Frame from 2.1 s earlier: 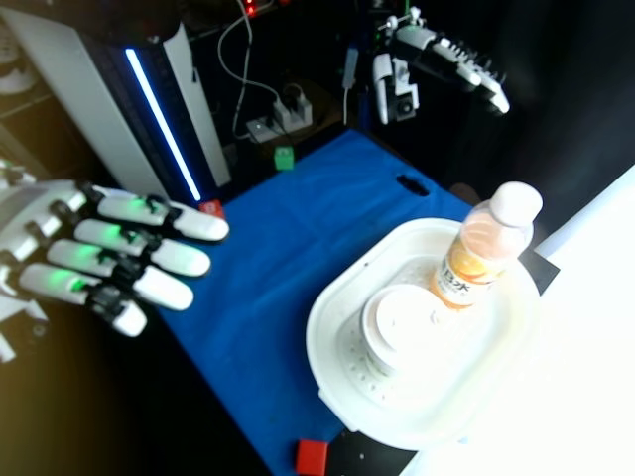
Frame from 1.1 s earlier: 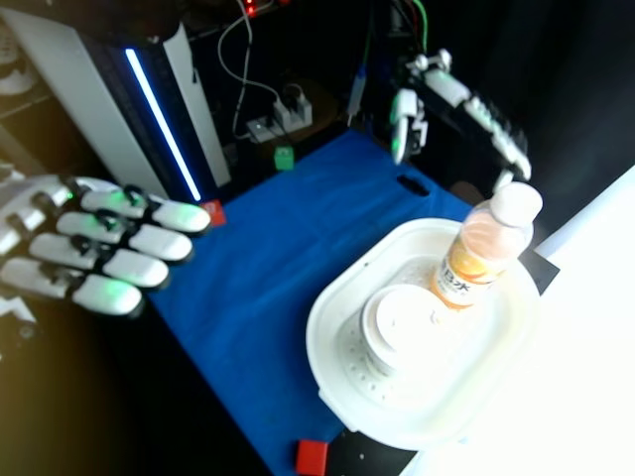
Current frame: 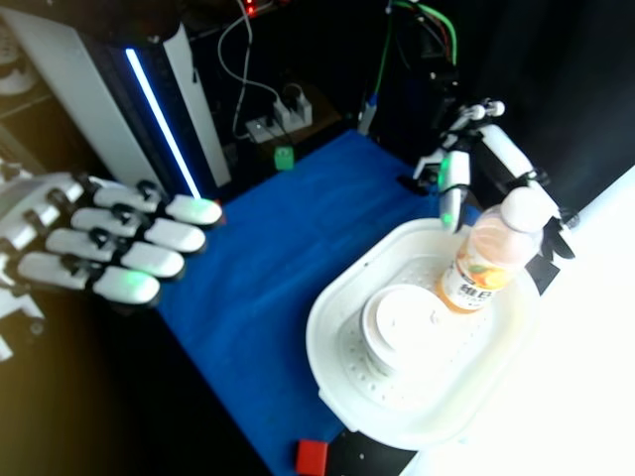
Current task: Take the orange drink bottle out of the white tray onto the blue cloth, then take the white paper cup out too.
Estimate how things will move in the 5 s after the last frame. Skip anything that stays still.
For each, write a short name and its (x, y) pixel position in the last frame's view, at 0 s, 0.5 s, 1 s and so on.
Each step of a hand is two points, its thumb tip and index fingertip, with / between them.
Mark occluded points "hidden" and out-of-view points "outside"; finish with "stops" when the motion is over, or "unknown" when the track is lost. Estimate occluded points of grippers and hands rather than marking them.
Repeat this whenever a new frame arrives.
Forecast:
orange drink bottle: (493, 253) (487, 256) (467, 215) (447, 175) (381, 157) (362, 180) (363, 186) stops
left robot hand: (127, 194)/(220, 212) (128, 195)/(221, 211) (128, 195)/(222, 211) (129, 195)/(222, 211) (132, 195)/(227, 211) (132, 196)/(225, 216) (134, 198)/(224, 221) (144, 213)/(239, 235) (313, 263)/(422, 295) (370, 277)/(470, 310) (417, 290)/(505, 326)
right robot hand: (449, 231)/(571, 257) (420, 241)/(559, 277) (411, 213)/(525, 245) (403, 186)/(491, 213) (355, 155)/(405, 186) (345, 165)/(385, 209) (342, 164)/(443, 204) (371, 132)/(484, 154) (386, 133)/(494, 144) stops

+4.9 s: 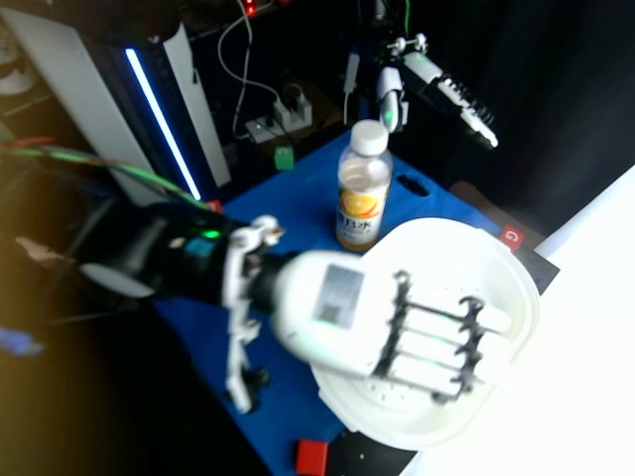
white lidded paper cup: hidden hidden (382, 334) (369, 301) (339, 243) (279, 207) (247, 213) (250, 230) (253, 240) stops
white perforated tray: (423, 333) (420, 332) (410, 335) (404, 337) stops
left robot hand: (417, 288)/(509, 322) (417, 298)/(491, 341) (396, 301)/(457, 344) (362, 265)/(426, 305) (316, 209)/(391, 236) (246, 195)/(313, 191) (222, 204)/(286, 202) (232, 209)/(304, 213) (236, 208)/(314, 214) (230, 199)/(309, 200) (196, 188)/(281, 185)

